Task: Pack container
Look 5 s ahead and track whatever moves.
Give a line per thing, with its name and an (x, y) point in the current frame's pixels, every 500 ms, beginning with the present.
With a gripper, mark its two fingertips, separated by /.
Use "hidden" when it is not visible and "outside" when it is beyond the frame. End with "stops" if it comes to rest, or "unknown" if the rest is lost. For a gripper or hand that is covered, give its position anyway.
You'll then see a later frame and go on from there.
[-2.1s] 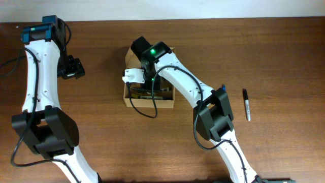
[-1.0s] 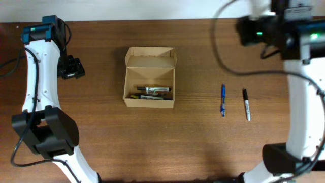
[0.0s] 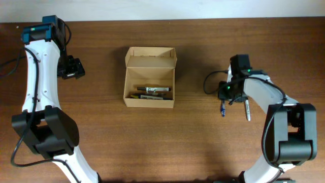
blue pen: (223, 101) (216, 78) (202, 39) (151, 76) (150, 95) stops
robot's left gripper: (49, 86)/(77, 79) (49, 86)/(77, 79) (49, 86)/(77, 79) (49, 86)/(77, 79) (49, 86)/(77, 79) (49, 86)/(77, 79) (72, 70)/(82, 66) (99, 66)/(99, 66) (115, 67)/(115, 67) (119, 56)/(119, 56) (127, 66)/(127, 66)
robot's right gripper: (220, 96)/(230, 97) (225, 99)/(225, 99) (194, 38)/(194, 38) (146, 79)/(146, 79) (148, 97)/(148, 96) (140, 86)/(145, 72) (179, 37)/(184, 35) (204, 59)/(204, 59) (181, 70)/(181, 70) (177, 69)/(177, 69) (176, 68)/(176, 68)

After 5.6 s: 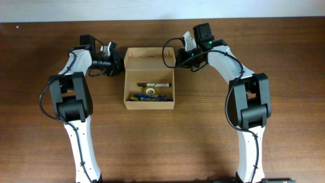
cardboard box with hinged lid: (150, 78) (149, 73) (147, 71) (147, 72) (147, 74) (147, 77) (147, 83) (148, 88) stops
robot's left gripper: (131, 65)/(131, 65) (132, 48)/(132, 48) (130, 29)/(130, 29) (127, 21)/(127, 21) (124, 26)/(124, 26) (126, 50)/(126, 50) (124, 55)/(124, 55) (123, 72)/(123, 72) (127, 78)/(127, 78) (130, 80)/(130, 80) (132, 91)/(132, 91)
robot's right gripper: (174, 64)/(174, 64) (165, 60)/(165, 60) (170, 53)/(170, 53) (173, 51)/(173, 51) (168, 54)/(168, 54) (169, 55)/(169, 55) (170, 58)/(170, 58) (161, 75)/(161, 75) (167, 87)/(167, 87) (171, 85)/(171, 85) (173, 94)/(173, 94)

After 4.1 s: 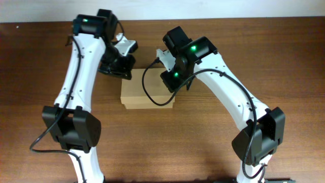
robot's left gripper: (131, 79)/(131, 79) (130, 83)/(130, 83) (132, 91)/(132, 91) (126, 70)/(127, 70) (92, 35)/(95, 36) (72, 65)/(76, 66) (63, 122)/(67, 122) (53, 126)/(90, 123) stops
robot's right gripper: (169, 87)/(169, 87) (171, 86)/(171, 86) (173, 94)/(173, 94) (185, 60)/(185, 60) (229, 23)/(229, 23) (249, 64)/(249, 64) (280, 114)/(280, 114) (241, 124)/(275, 118) (236, 122)/(271, 116) (230, 120)/(264, 112) (260, 91)/(294, 101)

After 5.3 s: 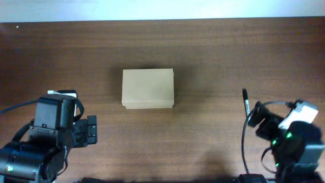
robot's left gripper: (54, 126)/(90, 123) (54, 126)/(90, 123) (54, 126)/(90, 123) (54, 126)/(90, 123) (54, 126)/(91, 124) (49, 140)/(85, 133) (47, 108)/(82, 99) (57, 113)/(87, 103) (67, 118)/(94, 110) stops
robot's right gripper: (258, 102)/(287, 113) (242, 117)/(265, 126) (237, 121)/(259, 130) stops

